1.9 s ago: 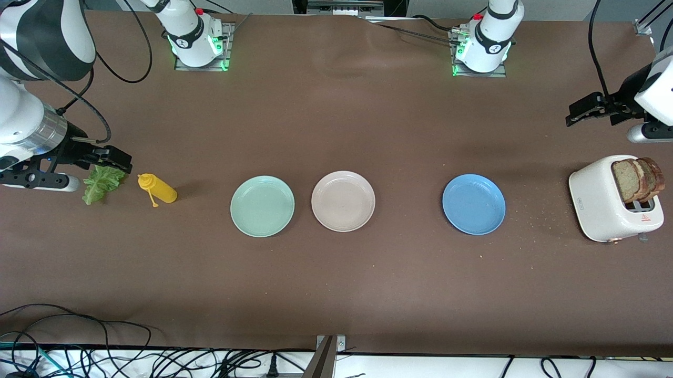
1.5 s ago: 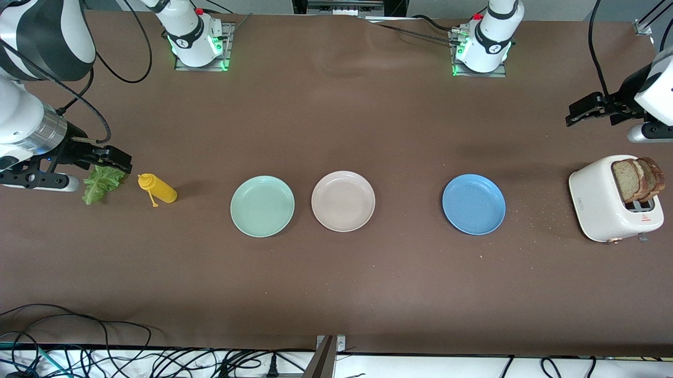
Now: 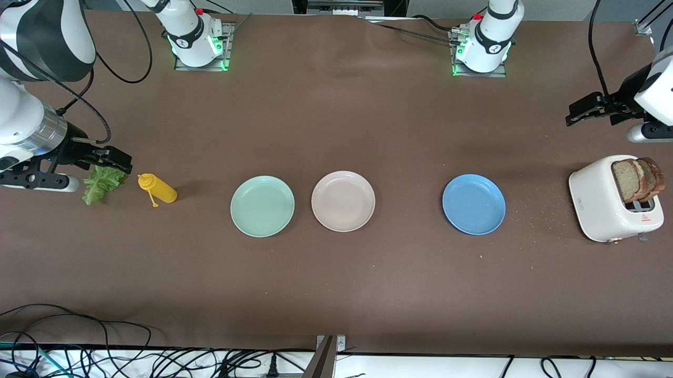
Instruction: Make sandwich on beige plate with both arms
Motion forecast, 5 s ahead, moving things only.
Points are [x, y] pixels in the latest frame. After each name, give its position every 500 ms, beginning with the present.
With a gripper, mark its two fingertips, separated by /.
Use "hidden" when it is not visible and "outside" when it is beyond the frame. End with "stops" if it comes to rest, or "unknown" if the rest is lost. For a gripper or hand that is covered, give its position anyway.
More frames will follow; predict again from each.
robot's left gripper: [568, 122]/[609, 120] [568, 122]/[609, 120] [567, 122]/[608, 121] [567, 122]/[608, 121] [567, 122]/[608, 121] [566, 122]/[608, 121] [563, 128]/[603, 127] [572, 148]/[608, 143] [598, 167]/[637, 161] [614, 169]/[652, 165] [617, 173]/[654, 169]

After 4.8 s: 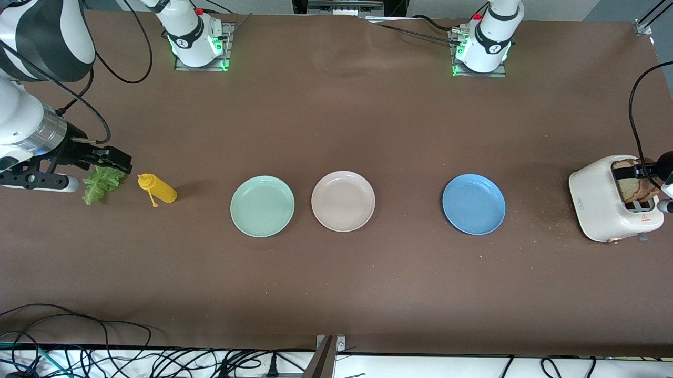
bread slice: [628, 181] [628, 181] [628, 181] [628, 181] [629, 182] [574, 179] [515, 176] [457, 173] [425, 182] [393, 191] [368, 200]
robot's left gripper: [616, 172]/[654, 168] [616, 177]/[652, 173] [619, 177]/[642, 174] [627, 177]/[634, 176] [634, 178]/[638, 177] [659, 167]/[662, 167] [569, 161]/[571, 161] [475, 169]/[476, 170] [425, 181]/[426, 182] [407, 189]/[408, 189] [374, 200]/[375, 200]

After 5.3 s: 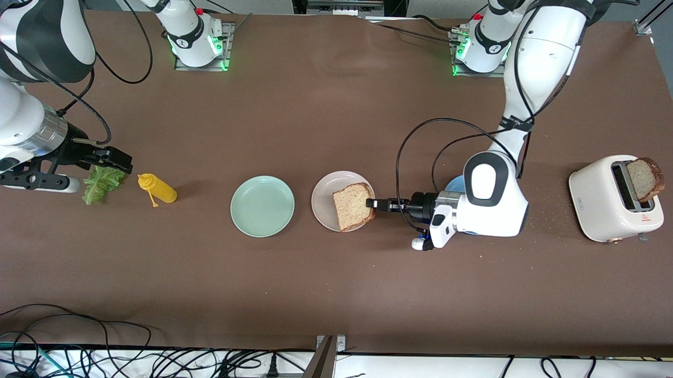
bread slice: [353, 206] [349, 207] [346, 207] [344, 204] [339, 199] [339, 198] [335, 200] [335, 201] [341, 203] stops
robot's left gripper: [366, 202]/[368, 202] [360, 202]/[361, 202] [357, 202]/[359, 202] [357, 200]/[358, 200] [350, 195]/[351, 195] [349, 195]/[351, 195] [346, 196]/[348, 196] [345, 198]/[348, 198] [347, 198]/[360, 199] [353, 201]/[372, 201] [374, 205]/[394, 206]

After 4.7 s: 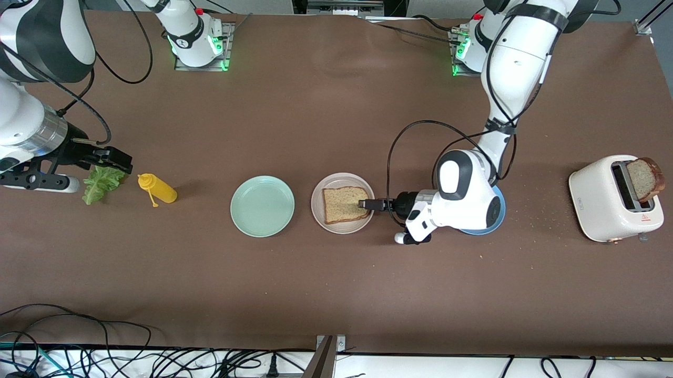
green lettuce leaf: [104, 178] [104, 178] [104, 178] [104, 178] [104, 178] [104, 178] [104, 178] [99, 179] [93, 180] [87, 180] [127, 180]
robot's left gripper: [360, 203]/[379, 204] [399, 207]/[420, 209] [437, 205]/[462, 207] [487, 193]/[518, 192] [515, 184]/[550, 181] [547, 166]/[585, 163] [570, 156]/[611, 151] [565, 149]/[607, 146] [555, 144]/[596, 142] [563, 149]/[600, 146] [561, 149]/[598, 146]
robot's right gripper: [90, 166]/[128, 170] [73, 166]/[110, 173] [68, 172]/[101, 180] [55, 171]/[86, 181] [64, 177]/[94, 185] [80, 173]/[108, 180] [80, 174]/[108, 180] [90, 177]/[106, 180] [97, 178]/[100, 179] [79, 182]/[81, 182] [110, 184]/[113, 184]

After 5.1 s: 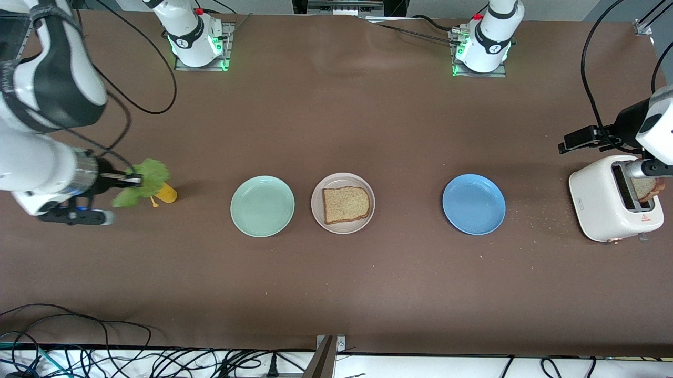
green lettuce leaf: [143, 181] [255, 188] [326, 207] [354, 213] stops
robot's right gripper: [136, 183]/[139, 183] [251, 189]/[253, 190] [317, 206]/[319, 208] [347, 210]/[347, 212] [348, 205]/[348, 208] [349, 203]/[349, 205] [345, 192]/[347, 212] [317, 190]/[321, 221] [250, 178]/[265, 207] [163, 171]/[193, 191] [111, 170]/[148, 183]

